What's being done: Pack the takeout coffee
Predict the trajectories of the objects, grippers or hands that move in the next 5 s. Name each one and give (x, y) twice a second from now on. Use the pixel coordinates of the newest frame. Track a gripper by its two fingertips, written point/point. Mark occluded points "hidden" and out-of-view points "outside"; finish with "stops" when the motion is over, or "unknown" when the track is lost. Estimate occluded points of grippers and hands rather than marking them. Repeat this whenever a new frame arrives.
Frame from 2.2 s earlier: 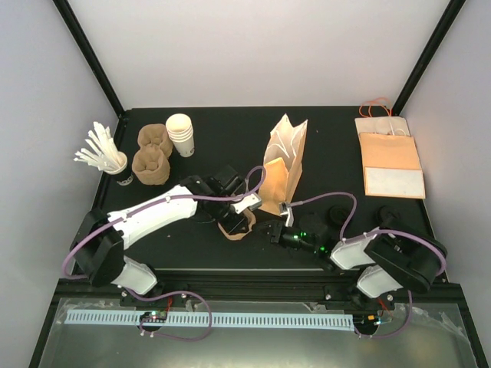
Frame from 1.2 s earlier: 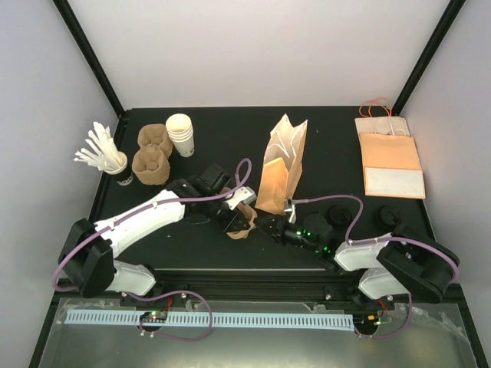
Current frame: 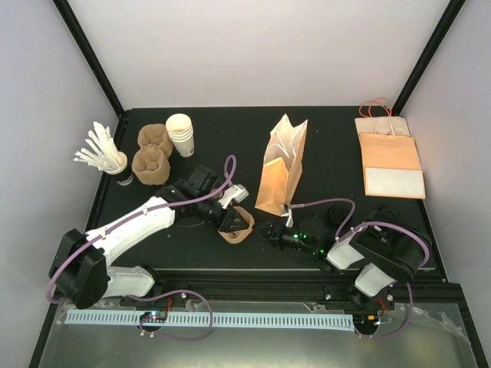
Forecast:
robot's left gripper: (244, 223)/(248, 227) (242, 230)/(250, 237) (240, 225)/(252, 238) (243, 229)/(252, 240) (246, 228)/(255, 242) (250, 232)/(253, 238) (252, 227)/(255, 232) (253, 223)/(256, 227) stops
robot's right gripper: (253, 227)/(253, 227) (254, 229)/(254, 229) (253, 229)/(253, 229) (252, 227)/(253, 228) (263, 232)/(265, 234) (263, 233)/(265, 236) (259, 228)/(262, 232) (260, 222)/(262, 225) (262, 217)/(263, 220) (261, 217)/(262, 219) (260, 215)/(260, 217)

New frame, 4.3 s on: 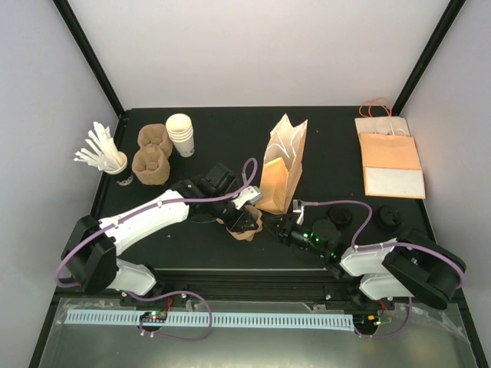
robot's left gripper: (254, 224)/(257, 227) (254, 223)/(256, 226) (252, 222)/(255, 225) (250, 221)/(254, 224) (248, 218)/(251, 220) (246, 212)/(251, 215) (236, 219)/(247, 223) (240, 220)/(249, 221) (243, 221)/(245, 221) stops
robot's right gripper: (261, 217)/(262, 220) (261, 216)/(261, 218) (258, 214)/(258, 216) (256, 214)/(256, 214) (253, 216)/(253, 216) (254, 224)/(254, 224) (251, 223)/(251, 223) stops

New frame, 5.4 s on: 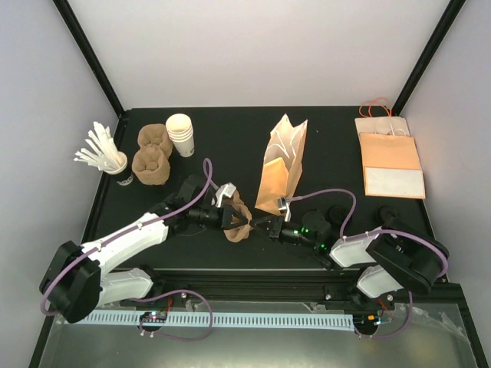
brown pulp cup carrier: (234, 215) (235, 215) (233, 215) (232, 214) (228, 215) (225, 216) (234, 216) (251, 218) (250, 217) (213, 185) (217, 207)
brown pulp cup carrier: (235, 216) (236, 216) (234, 216) (233, 216) (230, 216) (227, 217) (237, 217) (254, 219) (254, 218) (240, 216) (239, 216)
open brown paper bag: (282, 165) (282, 165) (282, 165) (282, 165) (282, 165) (282, 165) (285, 164) (293, 163) stops
robot's left gripper: (247, 222)/(247, 222) (248, 221)/(248, 221) (247, 221)/(247, 221) (245, 222)/(246, 222) (241, 224)/(242, 224) (236, 224)/(236, 224) (238, 220)/(239, 220) (240, 221)/(241, 221) (237, 214)/(237, 214) (213, 194)/(214, 195) (225, 217)/(227, 218)
robot's right gripper: (250, 223)/(250, 223) (249, 221)/(250, 223) (249, 222)/(249, 222) (248, 222)/(248, 222) (246, 224)/(246, 224) (248, 227)/(248, 227) (250, 231)/(252, 232) (261, 234)/(270, 236) (260, 234)/(274, 235) (250, 224)/(264, 224) (253, 228)/(266, 228)

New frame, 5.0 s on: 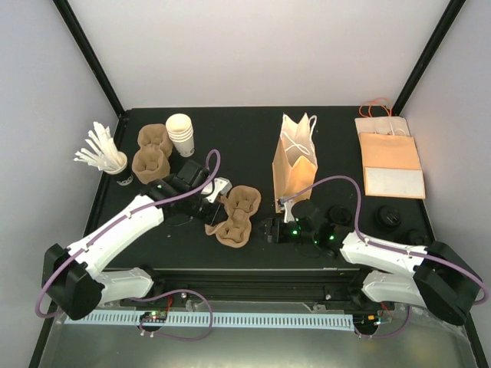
brown pulp cup carrier: (217, 209) (218, 207) (219, 210) (213, 206) (213, 205) (213, 206) (213, 206) (213, 207) (207, 196) (189, 182) (187, 184)
brown pulp cup carrier: (239, 216) (239, 216) (239, 216) (239, 216) (239, 217) (239, 218) (239, 218) (240, 218) (240, 218) (223, 211) (205, 204)
open brown paper bag: (295, 163) (295, 163) (295, 163) (295, 163) (295, 163) (295, 163) (295, 163) (295, 163) (295, 163) (286, 158) (277, 153)
robot's left gripper: (225, 217)/(227, 218) (230, 206)/(231, 207) (229, 217)/(245, 231) (210, 209)/(232, 221) (217, 216)/(229, 226) (218, 216)/(225, 222) (207, 212)/(228, 224) (220, 222)/(231, 228) (212, 205)/(224, 211) (179, 175)/(193, 181) (170, 173)/(184, 178)
robot's right gripper: (253, 228)/(266, 228) (259, 228)/(273, 228) (277, 221)/(294, 219) (274, 225)/(292, 221) (276, 224)/(293, 220) (274, 226)/(291, 221) (267, 231)/(283, 227) (267, 230)/(283, 227) (262, 234)/(278, 232) (238, 230)/(255, 231) (182, 200)/(198, 196)

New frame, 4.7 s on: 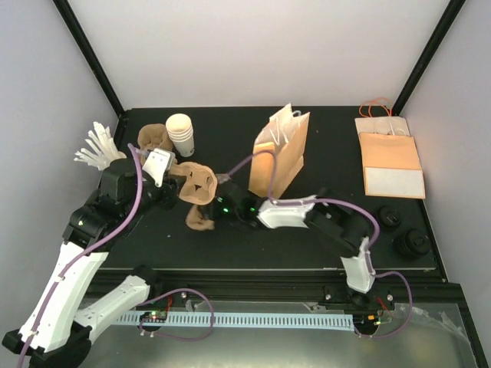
brown pulp cup carrier: (177, 176) (195, 191) (213, 205) (232, 221) (244, 232) (245, 232) stops
brown pulp cup carrier: (209, 205) (202, 203) (196, 201) (195, 199) (197, 198) (202, 197) (205, 197) (200, 192) (187, 186) (183, 183) (183, 182)
robot's left gripper: (171, 173)/(185, 178) (174, 178)/(188, 183) (204, 201)/(215, 206) (226, 222)/(247, 232) (181, 188)/(206, 189) (200, 206)/(215, 207) (222, 201)/(222, 202) (221, 200)/(221, 200) (199, 193)/(199, 193) (192, 186)/(213, 187) (211, 208)/(235, 215)
robot's right gripper: (198, 208)/(215, 207) (199, 205)/(216, 200) (251, 207)/(268, 203) (291, 203)/(309, 204) (290, 207)/(309, 207) (292, 208)/(310, 207) (291, 209)/(309, 208) (293, 209)/(310, 209) (292, 211)/(309, 210) (287, 214)/(311, 216) (292, 212)/(317, 216)

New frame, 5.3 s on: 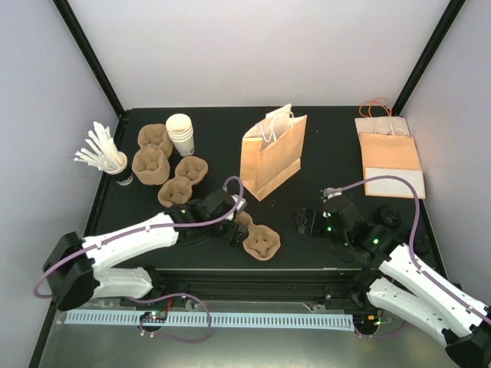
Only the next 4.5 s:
brown pulp cup carrier: (248, 233) (248, 233) (245, 229) (231, 207) (207, 186) (197, 182) (209, 209) (215, 243) stops
open brown paper bag: (272, 153) (272, 153) (272, 153) (272, 153) (272, 153) (273, 154) (280, 162) (292, 176) (296, 183) (296, 187)
robot's left gripper: (225, 222)/(248, 235) (237, 229)/(254, 241) (242, 230)/(253, 237) (223, 205)/(237, 212) (192, 178)/(209, 183) (183, 170)/(201, 177) (198, 160)/(215, 168) (216, 168)/(236, 181) (274, 156)/(285, 179) (276, 159)/(284, 183)
robot's right gripper: (294, 215)/(320, 218) (295, 215)/(321, 219) (295, 216)/(321, 220) (290, 171)/(318, 175) (270, 103)/(291, 121) (280, 104)/(283, 111) (294, 152)/(294, 153) (308, 179)/(310, 180) (312, 197)/(314, 198) (313, 197)/(314, 198)

